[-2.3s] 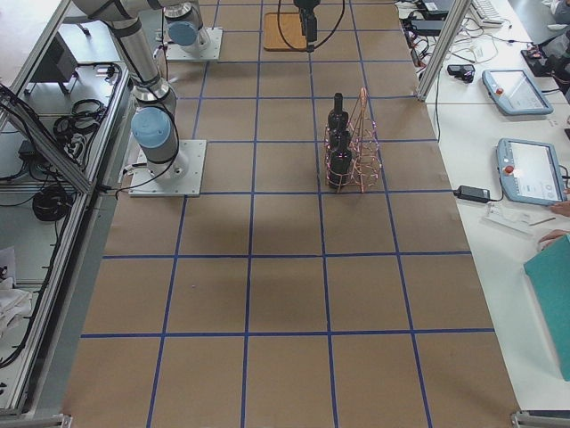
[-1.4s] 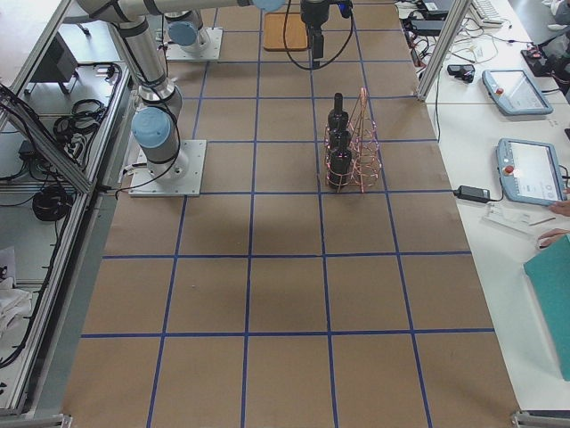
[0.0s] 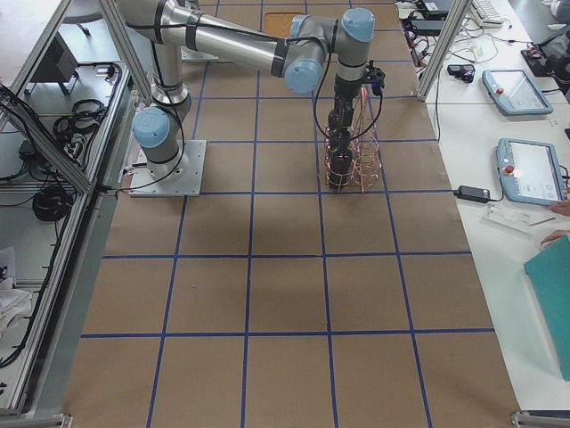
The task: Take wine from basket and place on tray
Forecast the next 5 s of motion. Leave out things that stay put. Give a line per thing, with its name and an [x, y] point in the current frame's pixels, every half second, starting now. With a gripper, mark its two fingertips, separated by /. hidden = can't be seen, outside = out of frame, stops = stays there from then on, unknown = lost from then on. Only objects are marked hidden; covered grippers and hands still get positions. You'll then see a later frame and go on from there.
dark wine bottle: [338, 145] [338, 145] [338, 144] [337, 134] [336, 124] [321, 100] [297, 69] [291, 57] [292, 55] [291, 58] [290, 61]
robot's right gripper: [341, 112]/[343, 131] [344, 113]/[345, 131] [342, 118]/[344, 133] [342, 124]/[343, 131] [340, 110]/[341, 117] [314, 66]/[314, 73] [290, 33]/[289, 39] [285, 26]/[282, 31] [288, 30]/[286, 35] [289, 38]/[287, 42] [287, 39]/[285, 44]

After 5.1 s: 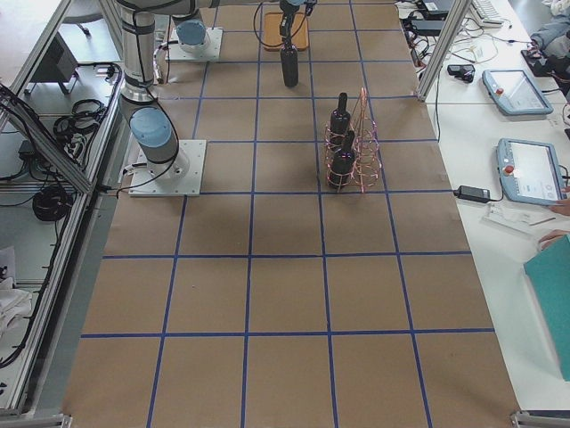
robot's left gripper: outside outside outside outside outside/[294, 2] [299, 14]/[291, 24] [300, 29]/[291, 39] [301, 34]/[292, 44] [301, 38]/[293, 46] stops
robot's right gripper: [287, 40]/[285, 44] [296, 34]/[292, 44] [317, 38]/[317, 52] [310, 54]/[315, 69] [312, 58]/[318, 72] [311, 48]/[317, 64] [308, 42]/[314, 58] [308, 44]/[314, 60] [308, 44]/[314, 60] stops

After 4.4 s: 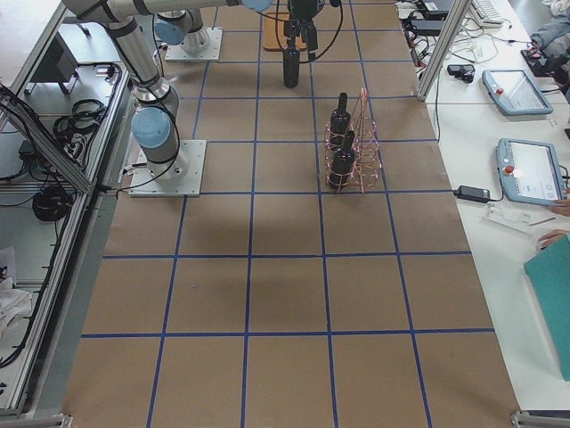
dark wine bottle: [291, 62] [292, 62] [292, 62] [292, 55] [293, 28] [294, 3] [290, 6] [288, 8] [287, 11] stops
robot's left gripper: [299, 38]/[292, 46] [298, 39]/[292, 45] [298, 40]/[293, 45] [298, 39]/[295, 42] [306, 13]/[303, 17] outside outside outside outside outside outside

